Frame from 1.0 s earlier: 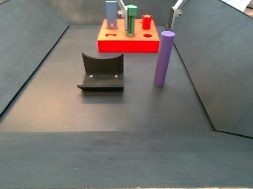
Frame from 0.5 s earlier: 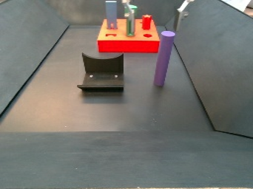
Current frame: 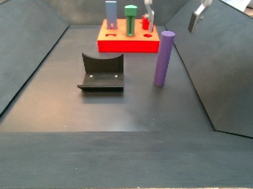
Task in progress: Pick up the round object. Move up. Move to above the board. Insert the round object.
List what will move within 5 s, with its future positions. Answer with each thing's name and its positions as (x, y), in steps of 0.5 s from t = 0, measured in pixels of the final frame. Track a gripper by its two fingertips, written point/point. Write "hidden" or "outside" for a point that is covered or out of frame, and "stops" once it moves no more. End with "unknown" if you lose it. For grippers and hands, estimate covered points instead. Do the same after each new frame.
purple cylinder: (164, 58) (164, 58) (163, 58) (162, 57) (163, 50) (171, 33) (178, 19) (172, 11) (166, 2) hidden hidden
gripper: (153, 31)/(187, 32) (147, 47)/(179, 48) (156, 48)/(170, 48) (156, 47)/(170, 48) (156, 42)/(170, 42) (165, 22)/(181, 22) outside outside outside outside outside

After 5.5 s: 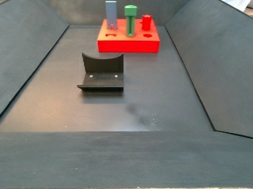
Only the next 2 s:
purple cylinder: hidden (129, 2) (129, 3) (129, 4) (130, 9)

